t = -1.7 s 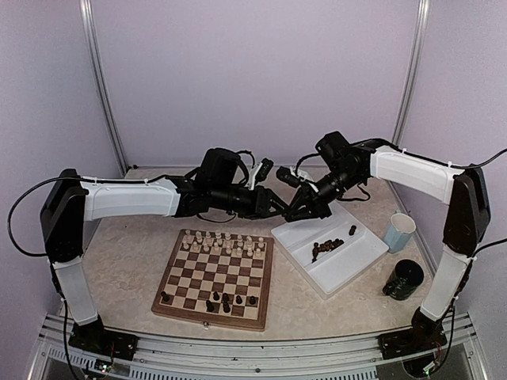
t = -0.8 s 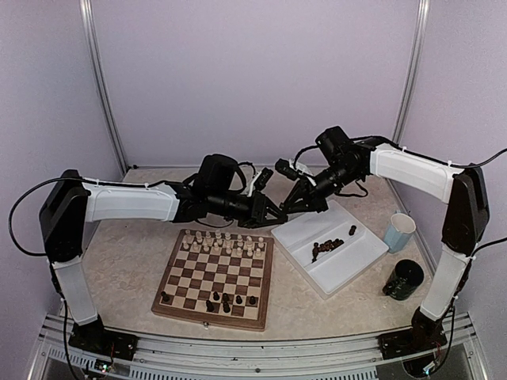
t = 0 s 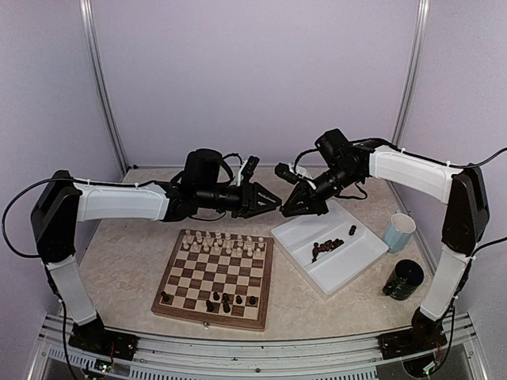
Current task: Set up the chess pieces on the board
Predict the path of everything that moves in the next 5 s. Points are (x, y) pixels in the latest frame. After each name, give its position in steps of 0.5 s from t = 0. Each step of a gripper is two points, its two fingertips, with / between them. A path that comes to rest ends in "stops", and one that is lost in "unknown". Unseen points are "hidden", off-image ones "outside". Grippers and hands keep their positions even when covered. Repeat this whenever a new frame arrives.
dark chess pawn: (282, 209) (283, 210) (283, 210) (283, 211) (281, 199) (283, 182) (287, 183) (287, 182) (286, 179) (277, 184) (252, 200)
robot's left gripper: (275, 207)/(280, 203) (277, 210)/(282, 206) (278, 210)/(282, 208) (280, 212)/(283, 210) (271, 195)/(273, 194) (277, 183)/(279, 181) (280, 185)/(282, 183) (281, 182)/(282, 181) (280, 181)/(282, 179) (279, 181)/(281, 179) (233, 183)/(244, 178)
robot's right gripper: (284, 215)/(284, 212) (284, 215)/(284, 212) (283, 215)/(283, 212) (284, 217)/(284, 214) (302, 171)/(301, 167) (293, 178)/(290, 180) (290, 176)/(287, 178) (288, 178)/(287, 179) (288, 179)/(287, 179) (285, 181)/(284, 181) (262, 182)/(262, 180)

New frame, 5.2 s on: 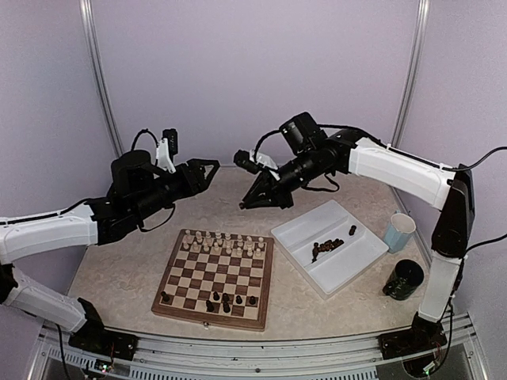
dark chess pawn: (243, 205) (245, 273) (247, 278) (247, 280) (247, 280) (247, 280) (246, 280) (228, 279) (205, 282) (204, 289) (205, 294)
robot's left gripper: (203, 169)/(217, 164) (141, 182)/(163, 172) (148, 190)/(170, 185) (193, 214)/(211, 219) (237, 262)/(251, 274) (244, 272)/(252, 279) (247, 276)/(251, 280) (229, 272)/(232, 274) (201, 280)/(204, 282) (204, 288)/(207, 290) (203, 289)/(208, 292)
robot's right gripper: (246, 205)/(246, 203) (247, 273)/(246, 270) (246, 283)/(243, 275) (281, 247)/(279, 237) (313, 220)/(315, 212) (311, 215)/(313, 207) (311, 215)/(313, 208) stops

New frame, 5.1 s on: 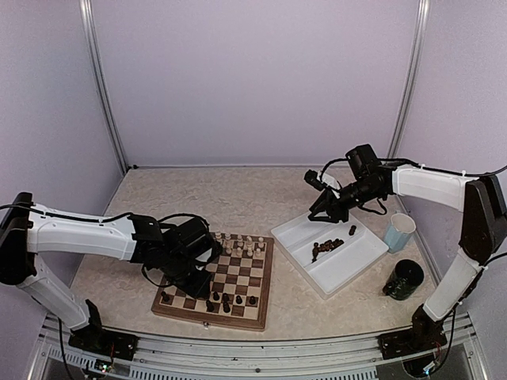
dark chess pawn: (326, 245) (326, 245) (326, 245) (326, 245) (324, 245) (321, 246) (317, 246) (315, 247) (313, 239) (311, 229) (307, 221)
dark chess bishop: (322, 249) (322, 249) (322, 249) (321, 249) (319, 251) (315, 252) (313, 253) stops
long dark chess piece: (314, 255) (314, 255) (314, 255) (313, 255) (311, 256) (307, 258) (304, 259) stops
robot's left gripper: (201, 288)/(208, 293) (205, 255)/(217, 261) (228, 231)/(241, 237) (248, 219)/(260, 225) (249, 219)/(262, 224) (251, 220)/(263, 226) (251, 220)/(263, 226) (252, 222)/(264, 228) (253, 224)/(265, 229) (275, 213)/(285, 215) (296, 217)/(303, 216)
robot's right gripper: (309, 218)/(311, 211) (325, 211)/(327, 205) (335, 226)/(336, 222) (330, 240)/(330, 235) (326, 248)/(325, 241) (321, 251)/(320, 246) (317, 249)/(316, 242) (314, 253)/(312, 245) (316, 252)/(315, 248) (313, 231)/(313, 227) (307, 222)/(307, 218)

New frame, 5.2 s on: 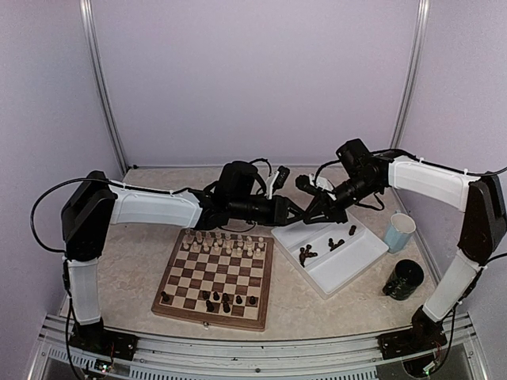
dark chess pawn: (306, 218) (285, 213) (258, 219) (206, 267) (192, 285) (193, 289) stops
robot's left gripper: (300, 217)/(306, 216) (301, 217)/(303, 217) (247, 214)/(249, 215) (193, 272)/(195, 273) (190, 283)/(192, 284) (192, 291)/(194, 292) (190, 290)/(194, 292) (186, 286)/(197, 292) (204, 225)/(219, 230) (233, 210)/(246, 215) (236, 208)/(249, 213)
robot's right gripper: (305, 222)/(305, 218) (305, 223)/(304, 214) (311, 221)/(312, 211) (312, 224)/(313, 213) (312, 227)/(313, 217) (312, 229)/(313, 219) (312, 230)/(313, 220) (312, 231)/(313, 222) (319, 236)/(319, 227) (316, 256)/(315, 248) (312, 258)/(311, 252)

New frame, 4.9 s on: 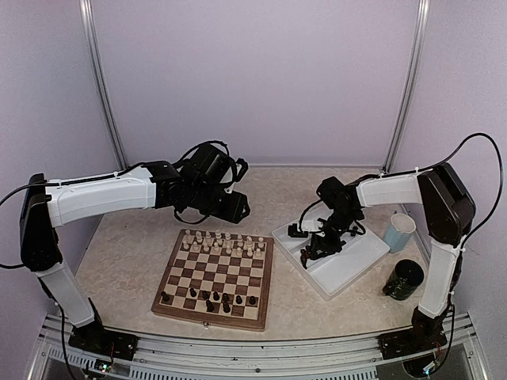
dark chess bishop: (311, 255) (309, 250) (309, 241) (308, 235) (307, 232) (304, 226) (313, 207) (312, 199) (311, 197) (307, 197) (290, 211)
robot's left gripper: (235, 208)/(248, 213) (246, 206)/(260, 209) (274, 223)/(285, 224) (292, 233)/(301, 234) (301, 232)/(306, 232) (301, 231)/(304, 231) (306, 207)/(310, 209) (305, 200)/(309, 202) (305, 200)/(309, 202) (305, 202)/(309, 204) (265, 209)/(278, 216)
robot's right gripper: (312, 259)/(312, 252) (313, 251)/(313, 247) (312, 243)/(312, 239) (312, 238)/(312, 234) (308, 234)/(307, 230) (316, 219)/(316, 210) (322, 195)/(317, 198) (316, 196)/(311, 200) (314, 195)/(310, 198) (311, 197)/(309, 199) (302, 189)/(301, 187)

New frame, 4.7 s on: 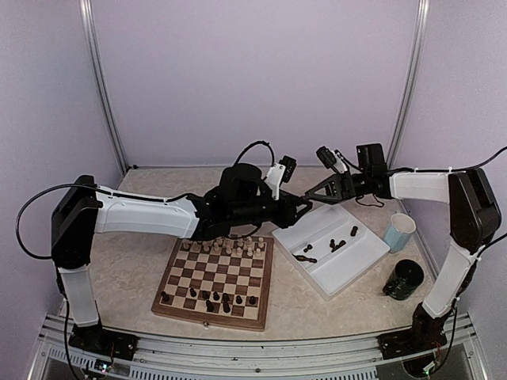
dark chess bishop: (306, 196) (282, 218) (257, 273) (248, 307) (243, 309) stops
robot's left gripper: (302, 202)/(311, 206) (230, 182)/(245, 187) (188, 179)/(207, 181) (185, 181)/(204, 184) (187, 182)/(206, 185) (188, 183)/(207, 185) (189, 185)/(208, 187) (191, 187)/(209, 190) (193, 188)/(212, 191) (212, 196)/(229, 202) (219, 202)/(235, 208)
robot's right gripper: (309, 194)/(307, 196) (289, 208)/(289, 205) (255, 271)/(253, 265) (246, 309)/(243, 303) (242, 311)/(239, 305) (239, 310)/(236, 305) (238, 311)/(235, 304) (238, 314)/(233, 303) (266, 269)/(262, 259) (313, 251)/(313, 245) (311, 254)/(310, 247)

